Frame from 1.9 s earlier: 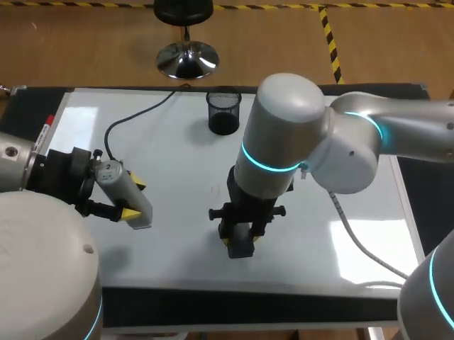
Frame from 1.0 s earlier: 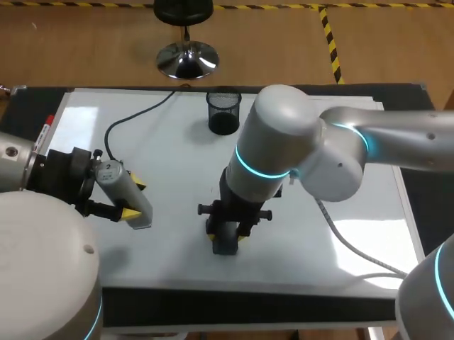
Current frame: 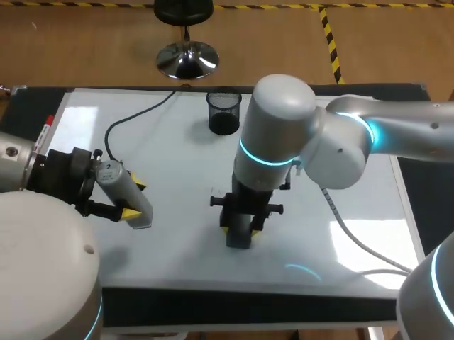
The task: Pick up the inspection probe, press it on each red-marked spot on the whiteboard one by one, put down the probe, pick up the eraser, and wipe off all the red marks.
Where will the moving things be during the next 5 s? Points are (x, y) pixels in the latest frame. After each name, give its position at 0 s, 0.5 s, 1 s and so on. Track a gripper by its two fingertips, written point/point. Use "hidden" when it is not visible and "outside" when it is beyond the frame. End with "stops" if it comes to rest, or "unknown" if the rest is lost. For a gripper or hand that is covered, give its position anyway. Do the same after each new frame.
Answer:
black whiteboard eraser: (239, 232) (253, 229) (258, 228) (229, 236) (216, 237) (223, 232) (236, 228) (248, 223) (261, 219) (277, 217) (289, 208)
robot's right gripper: (228, 233)/(248, 235) (249, 230)/(269, 233) (248, 230)/(268, 232) (217, 240)/(237, 240) (204, 241)/(224, 239) (212, 236)/(232, 235) (226, 232)/(246, 232) (239, 229)/(259, 229) (252, 224)/(271, 225) (267, 222)/(287, 223) (276, 212)/(295, 213)

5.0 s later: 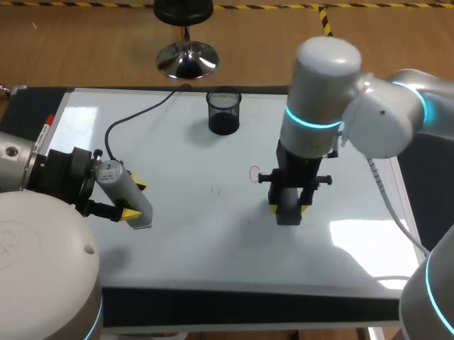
gray cylindrical inspection probe: (126, 195) (126, 195) (126, 195) (126, 195) (126, 195) (126, 195) (127, 194) (142, 173) (162, 159) (182, 148) (201, 142)
black whiteboard eraser: (289, 208) (299, 197) (304, 194) (310, 189) (326, 179) (334, 176) stops
robot's left gripper: (145, 188)/(141, 211) (145, 188)/(141, 211) (145, 188)/(141, 211) (145, 188)/(141, 211) (145, 188)/(141, 211) (145, 188)/(141, 211) (146, 188)/(142, 211) (160, 169)/(156, 190) (179, 156)/(174, 175) (199, 145)/(194, 162) (216, 141)/(211, 157)
robot's right gripper: (276, 212)/(295, 213) (286, 201)/(306, 201) (290, 198)/(310, 198) (295, 192)/(315, 191) (314, 180)/(334, 181) (320, 180)/(340, 181) stops

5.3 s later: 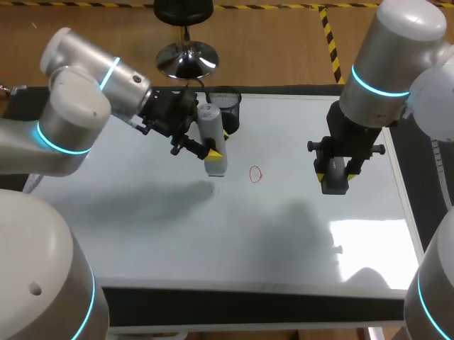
gray cylindrical inspection probe: (212, 140) (231, 135) (249, 137) (255, 142) (256, 146) (255, 148) (254, 150) (253, 151) (252, 153) stops
robot's left gripper: (227, 139)/(222, 156) (245, 134)/(240, 150) (262, 138)/(258, 152) (267, 144)/(264, 158) (267, 147)/(264, 161) (266, 150)/(263, 165) (266, 153)/(263, 168) (264, 156)/(262, 171) (263, 157)/(261, 172) stops

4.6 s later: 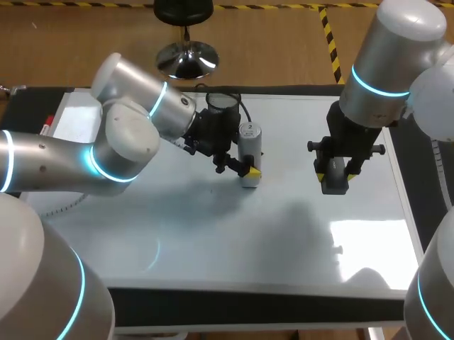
gray cylindrical inspection probe: (250, 154) (249, 155) (248, 156) (247, 156) (246, 151) (244, 145) (239, 134) (223, 131) (200, 132) (176, 132) (155, 135)
robot's left gripper: (261, 157)/(260, 173) (260, 158)/(259, 174) (259, 160)/(258, 175) (257, 161)/(256, 177) (255, 157)/(254, 174) (256, 146)/(255, 164) (254, 134)/(251, 152) (242, 133)/(239, 151) (217, 136)/(214, 154) (192, 134)/(190, 153) (170, 135)/(169, 154)

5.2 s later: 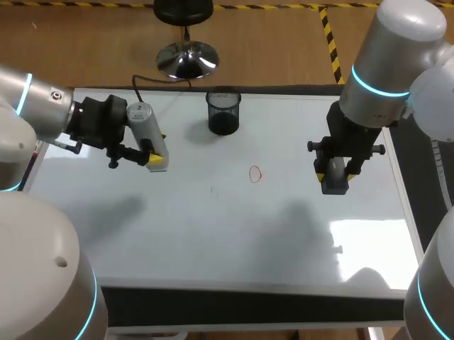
black whiteboard eraser: (334, 176) (334, 176) (316, 182) (287, 181) (262, 181) (246, 183) (235, 186) (233, 184) (242, 180) (255, 177) (259, 177)
robot's right gripper: (321, 180)/(341, 181) (321, 180)/(341, 181) (307, 185)/(327, 185) (274, 185)/(294, 185) (249, 186)/(268, 187) (229, 187)/(248, 188) (224, 190)/(243, 191) (220, 190)/(238, 192) (231, 185)/(250, 187) (254, 181)/(272, 184) (260, 179)/(278, 183)

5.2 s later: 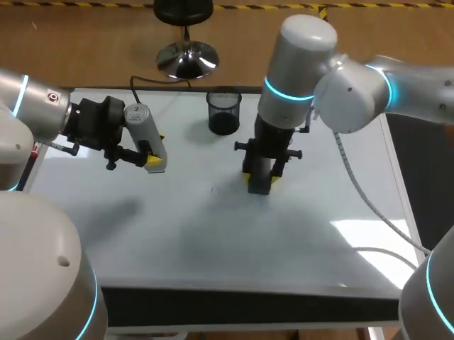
black whiteboard eraser: (260, 177) (250, 179) (239, 181) (255, 177) (281, 174) (305, 171) (318, 171) (321, 171) (328, 171) (340, 175) (352, 180)
robot's right gripper: (249, 181)/(268, 183) (228, 190)/(246, 192) (224, 188)/(242, 189) (245, 182)/(264, 185) (270, 178)/(288, 181) (296, 177)/(315, 179) (306, 175)/(325, 177) (306, 177)/(325, 179) (316, 175)/(335, 177) (334, 177)/(353, 179) (345, 183)/(363, 185)

